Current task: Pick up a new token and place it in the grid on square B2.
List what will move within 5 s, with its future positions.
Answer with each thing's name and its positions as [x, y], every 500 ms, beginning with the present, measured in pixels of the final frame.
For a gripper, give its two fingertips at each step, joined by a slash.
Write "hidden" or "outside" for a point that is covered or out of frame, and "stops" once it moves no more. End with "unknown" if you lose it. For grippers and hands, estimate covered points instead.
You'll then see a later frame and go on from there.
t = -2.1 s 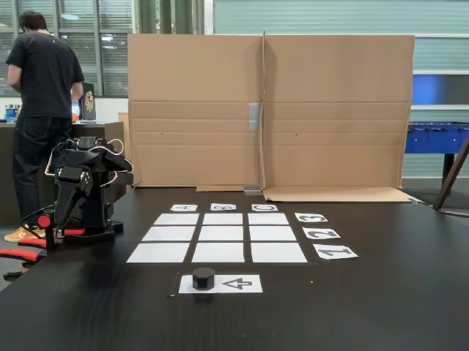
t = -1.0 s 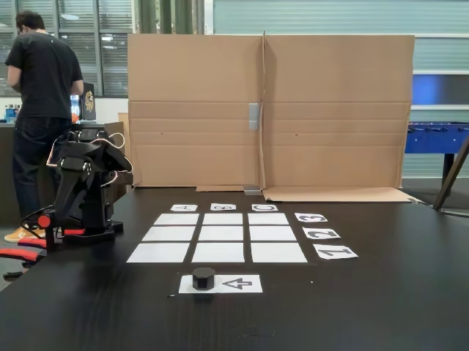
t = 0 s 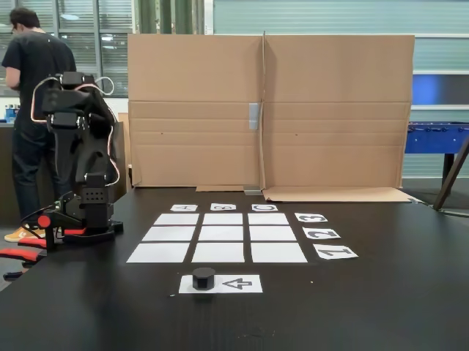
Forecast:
gripper: [62, 184]/[60, 179] [72, 203]/[72, 201] [104, 228]/[109, 227] [144, 244]/[163, 245] [180, 257]/[204, 259] [192, 267]/[219, 269] [193, 274]/[221, 278] [195, 279]/[223, 282] [194, 281]/[220, 284] [195, 281]/[215, 284] [195, 282]/[210, 284]

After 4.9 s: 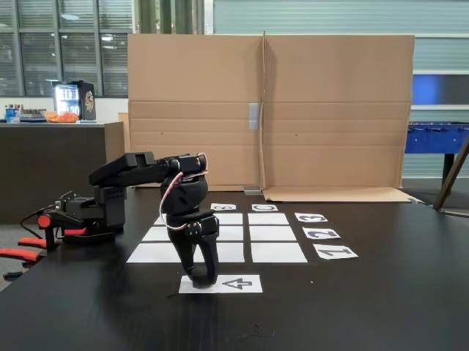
black octagonal token: [202, 278] [204, 273] [210, 243] [220, 186] [213, 160] [205, 168] [205, 191] [206, 211] [210, 217] [213, 223] [216, 228]
gripper: [194, 283]/[210, 285] [197, 280]/[211, 282] [204, 251]/[219, 249] [219, 193]/[234, 186] [207, 165]/[221, 159] [198, 178]/[212, 173] [197, 202]/[211, 199] [198, 219]/[212, 218] [202, 229]/[215, 228] [207, 233]/[221, 232] [210, 234]/[223, 233]

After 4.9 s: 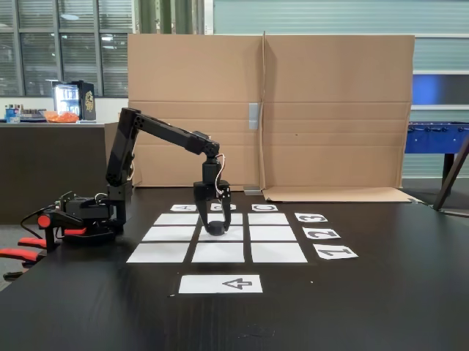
gripper: [210, 234]/[223, 233] [209, 235]/[224, 234] [209, 234]/[235, 232] [204, 232]/[233, 230] [204, 212]/[235, 207] [192, 178]/[223, 166] [152, 159]/[180, 139] [99, 149]/[104, 122] [60, 160]/[50, 131] [51, 196]/[39, 179] [58, 202]/[55, 198]

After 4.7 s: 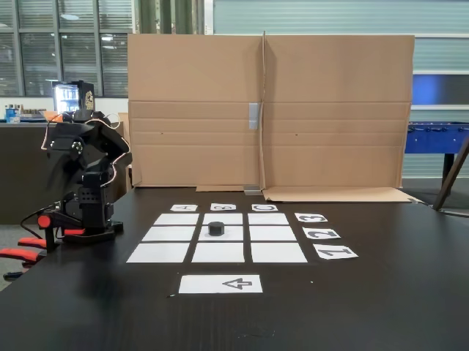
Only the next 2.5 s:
gripper: [54, 204]/[46, 194] [60, 198]/[59, 197] [63, 199]/[63, 199] [64, 206]/[64, 206] stops

